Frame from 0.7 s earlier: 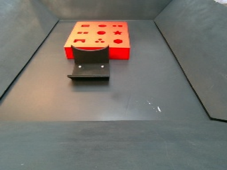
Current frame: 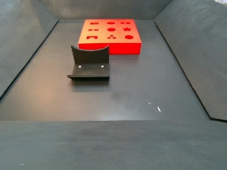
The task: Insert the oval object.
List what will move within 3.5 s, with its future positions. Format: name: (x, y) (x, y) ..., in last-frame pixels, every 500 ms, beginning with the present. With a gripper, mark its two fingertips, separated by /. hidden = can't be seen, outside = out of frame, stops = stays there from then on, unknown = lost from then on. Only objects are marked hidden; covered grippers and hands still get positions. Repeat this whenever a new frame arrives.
yellow oval peg: hidden hidden (107, 6) (108, 9) (110, 11) (110, 10) (112, 12) (115, 13)
robot gripper: outside outside outside outside (105, 4)/(115, 3) (105, 4)/(116, 3) (108, 6)/(118, 6) (111, 9)/(121, 9)

